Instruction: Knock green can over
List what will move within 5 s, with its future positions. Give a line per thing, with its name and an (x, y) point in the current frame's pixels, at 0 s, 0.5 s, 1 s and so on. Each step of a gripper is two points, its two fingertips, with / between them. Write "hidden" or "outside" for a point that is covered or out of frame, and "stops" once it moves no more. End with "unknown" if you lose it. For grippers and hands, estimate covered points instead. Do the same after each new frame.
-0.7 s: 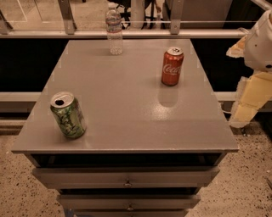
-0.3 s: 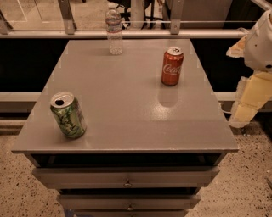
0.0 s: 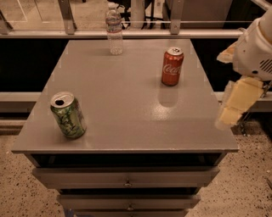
robot gripper: (220, 126)/(218, 58) (175, 128)/(186, 67) (149, 128)/(166, 70) (137, 127)/(157, 69) (118, 131)/(141, 72) (88, 133)/(119, 75) (68, 133)/(105, 79) (52, 133)/(94, 83) (47, 133)/(92, 87) (48, 129)/(94, 88) (50, 119)/(97, 84)

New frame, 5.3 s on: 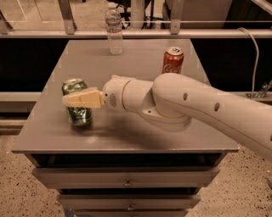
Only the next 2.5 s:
green can: (77, 103) (93, 90) (108, 86) (118, 85) (117, 85) (116, 85)
robot gripper: (63, 100)/(112, 76) (71, 84)/(118, 71) (75, 80)/(121, 70) (79, 85)/(125, 74) (85, 88)/(131, 77) (89, 90)/(135, 79)

